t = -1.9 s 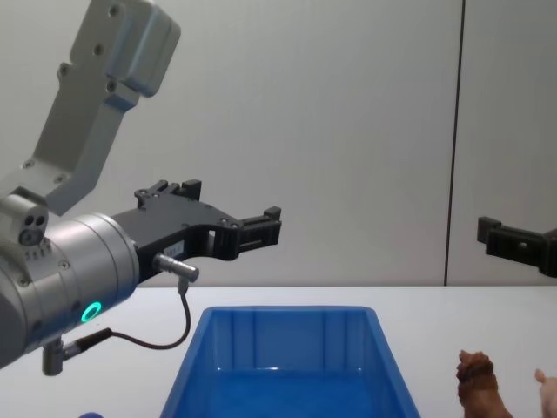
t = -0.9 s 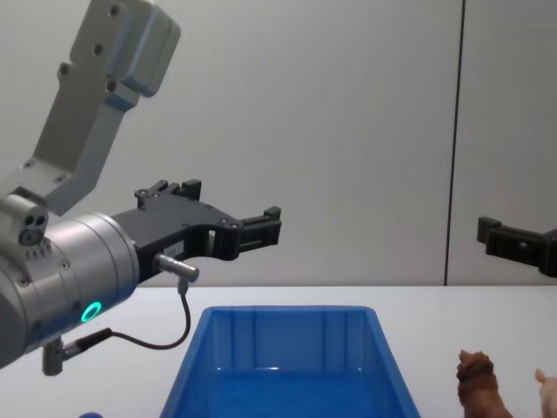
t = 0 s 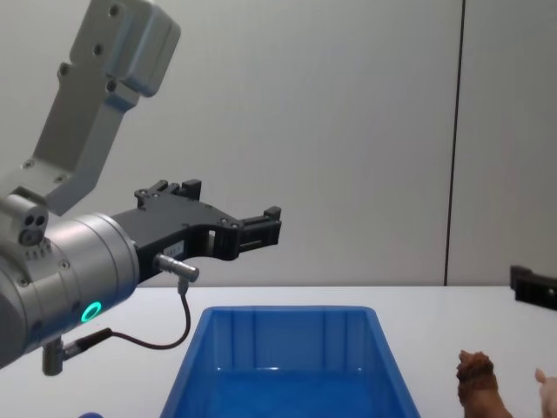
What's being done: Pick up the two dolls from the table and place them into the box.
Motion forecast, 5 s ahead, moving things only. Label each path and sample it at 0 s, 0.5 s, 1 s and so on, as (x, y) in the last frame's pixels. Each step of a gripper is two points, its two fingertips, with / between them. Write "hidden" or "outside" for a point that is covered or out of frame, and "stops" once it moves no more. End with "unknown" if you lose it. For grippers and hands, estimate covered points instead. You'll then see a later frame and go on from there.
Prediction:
pink pig figurine: (554, 402) (554, 402) (554, 402) (553, 401) (552, 399) (550, 386) (544, 324) (482, 337) (406, 369) (330, 400) hidden
robot's right gripper: (514, 283)/outside (539, 333)/outside (553, 387)/outside outside outside outside (546, 361)/outside (487, 287)/(517, 279) (393, 275)/(420, 266) (331, 308)/(371, 292) (336, 307)/(407, 282)

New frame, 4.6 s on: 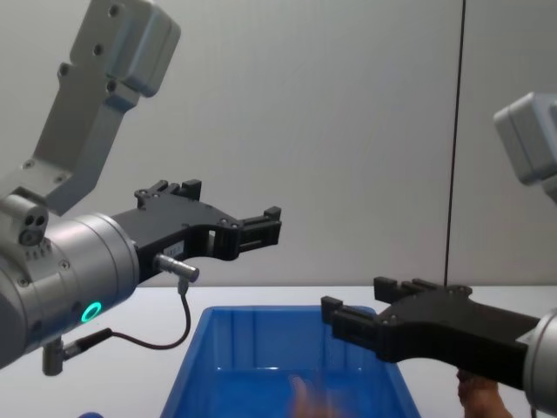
brown lion figurine: (484, 401) (484, 401) (484, 401) (485, 401) (487, 401) (489, 401) (488, 379) (471, 321) (407, 281) (320, 357) (266, 397)
robot's right gripper: (326, 310)/(372, 293) (348, 304)/(420, 280) (426, 318)/(505, 296) (467, 374)/(550, 355) outside/(533, 401) outside outside (472, 344)/(496, 338) (400, 289)/(423, 282) (329, 305)/(362, 292) (319, 303)/(383, 279)

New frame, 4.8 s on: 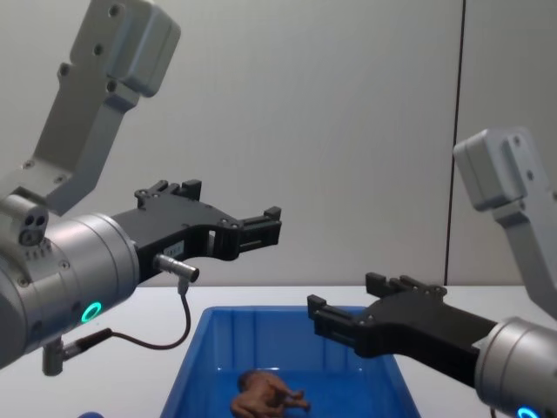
robot's left gripper: (196, 193)/(269, 220) (196, 193)/(269, 220) (196, 193)/(269, 220) (187, 198)/(261, 224) (126, 232)/(203, 257) (71, 287)/(149, 311) (51, 336)/(129, 358) (50, 375)/(126, 396) (60, 399)/(125, 416) outside (87, 408)/(105, 413)
robot's right gripper: (312, 308)/(364, 287) (356, 294)/(427, 272) (421, 289)/(499, 272) (445, 288)/(526, 274) (451, 288)/(533, 274) stops

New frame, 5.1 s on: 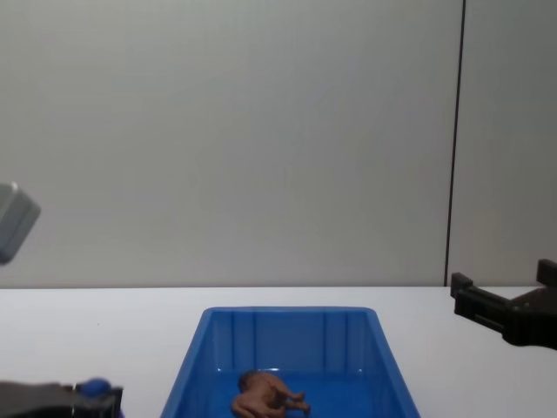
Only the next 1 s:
blue egg-shaped toy: (98, 410) (141, 323) (195, 264)
robot's left gripper: (90, 395)/(108, 399) (131, 302)/(144, 305) (192, 238)/(204, 241)

